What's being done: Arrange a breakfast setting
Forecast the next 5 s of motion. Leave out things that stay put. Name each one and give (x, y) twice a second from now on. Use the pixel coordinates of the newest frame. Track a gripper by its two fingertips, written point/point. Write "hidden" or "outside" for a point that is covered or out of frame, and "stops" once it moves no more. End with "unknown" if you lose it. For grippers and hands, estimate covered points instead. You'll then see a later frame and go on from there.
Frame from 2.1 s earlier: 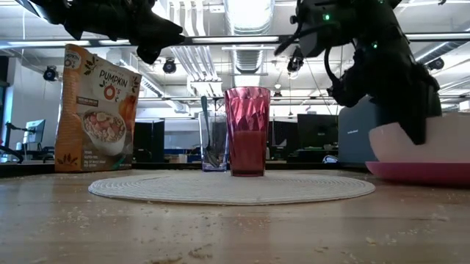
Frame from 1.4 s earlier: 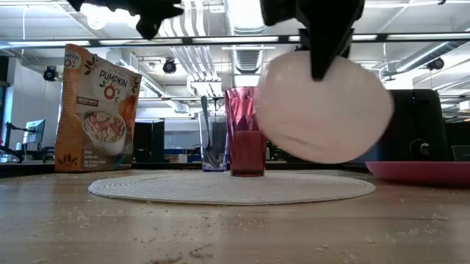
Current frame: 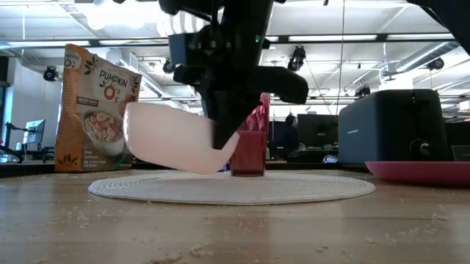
pale pink bowl: (179, 138) (170, 137) (172, 138) (165, 153) stops
magenta plate: (433, 173) (433, 173) (433, 173) (433, 173) (433, 173) (433, 173) (433, 173) (433, 173) (433, 172) (407, 159) (373, 142)
robot's left gripper: outside outside outside outside outside outside outside (169, 3)/outside (171, 6)/outside stops
robot's right gripper: (219, 140)/(219, 140) (209, 140)/(209, 139) (208, 140)/(208, 140) (210, 141)/(204, 138) (236, 100)/(232, 100) (323, 78)/(316, 83) (383, 110)/(387, 113) (396, 146)/(403, 148) (404, 173)/(410, 172) (418, 172)/(419, 172) (382, 112)/(382, 112)

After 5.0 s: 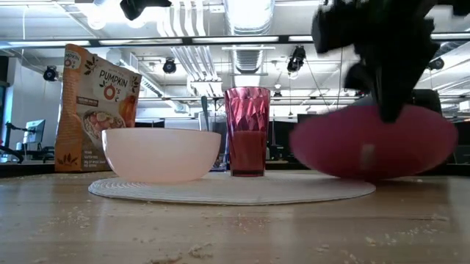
magenta plate: (373, 142) (313, 142) (304, 155) (299, 155) (299, 159) (300, 172) stops
robot's left gripper: (171, 6)/outside (171, 6)/outside (171, 6)/outside (171, 6)/outside (171, 6)/outside (171, 6)/outside (170, 7)/outside (170, 7)/outside (170, 13)/(170, 5) (169, 28)/(169, 21) (170, 26)/(171, 19)
robot's right gripper: (382, 112)/(382, 112) (363, 121)/(362, 121) (356, 141)/(355, 141) (341, 143)/(340, 142) (342, 143)/(340, 143) (364, 121)/(352, 121) (336, 64)/(331, 67) (343, 71)/(342, 74) (346, 92)/(344, 93) (353, 108)/(351, 110) (358, 107)/(355, 108)

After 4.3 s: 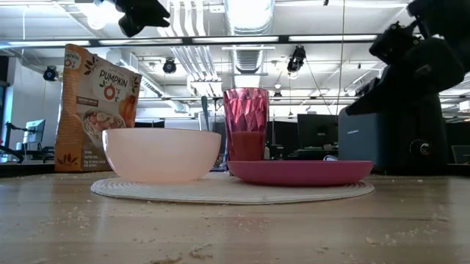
robot's left gripper: (169, 27)/(169, 20) (170, 26)/(171, 19) (170, 26)/(171, 19) (170, 26)/(171, 19) (162, 33)/(163, 26) (126, 38)/(129, 33) (104, 41)/(108, 41) (102, 53)/(106, 54) (103, 61)/(107, 63) (96, 73)/(100, 76) (90, 85)/(90, 85)
robot's right gripper: (347, 100)/(345, 102) (359, 116)/(357, 118) (361, 89)/(358, 91) (370, 83)/(367, 85) (373, 88)/(369, 90) stops

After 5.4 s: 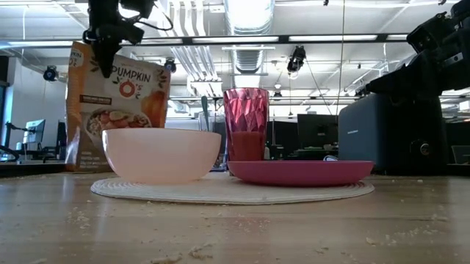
Pumpkin O's cereal bag: (116, 112) (134, 111) (139, 111) (138, 111) (138, 111) (138, 111) (138, 111) (138, 111) (138, 111) (137, 111) (144, 111)
robot's left gripper: (105, 77)/(105, 77) (121, 75)/(121, 75) (125, 71)/(125, 71) (126, 35)/(126, 35) (107, 4)/(107, 4) (78, 44)/(78, 44) (74, 66)/(74, 66) (81, 68)/(88, 65) (79, 84)/(98, 80) (93, 98)/(114, 97) (104, 97)/(121, 97)

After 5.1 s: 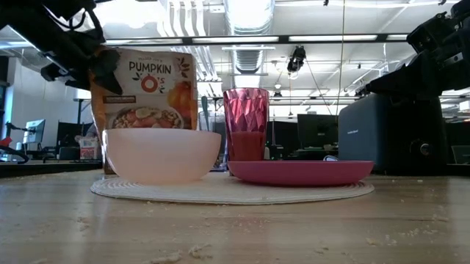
Pumpkin O's cereal bag: (145, 111) (140, 112) (143, 112) (145, 112) (143, 111) (122, 99) (96, 84) (76, 59) (65, 17) (71, 6) (94, 11)
robot's left gripper: (106, 93)/(120, 93) (112, 90)/(113, 90) (112, 91)/(119, 90) (122, 95)/(128, 94) (125, 96)/(125, 96) (111, 76)/(111, 76) (88, 54)/(88, 54) (80, 24)/(80, 24) outside outside outside

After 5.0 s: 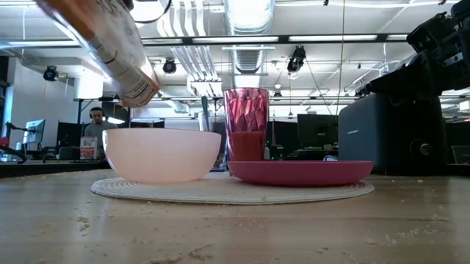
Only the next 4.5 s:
Pumpkin O's cereal bag: (92, 11) (125, 10) (126, 10) (127, 9) (115, 18) (93, 33) (61, 50) (60, 52) (79, 59) (109, 64)
robot's left gripper: outside outside outside outside outside (105, 10)/(105, 10) (76, 16)/(76, 16) (66, 7)/(66, 7) (79, 16)/(79, 16) (109, 29)/(109, 29)

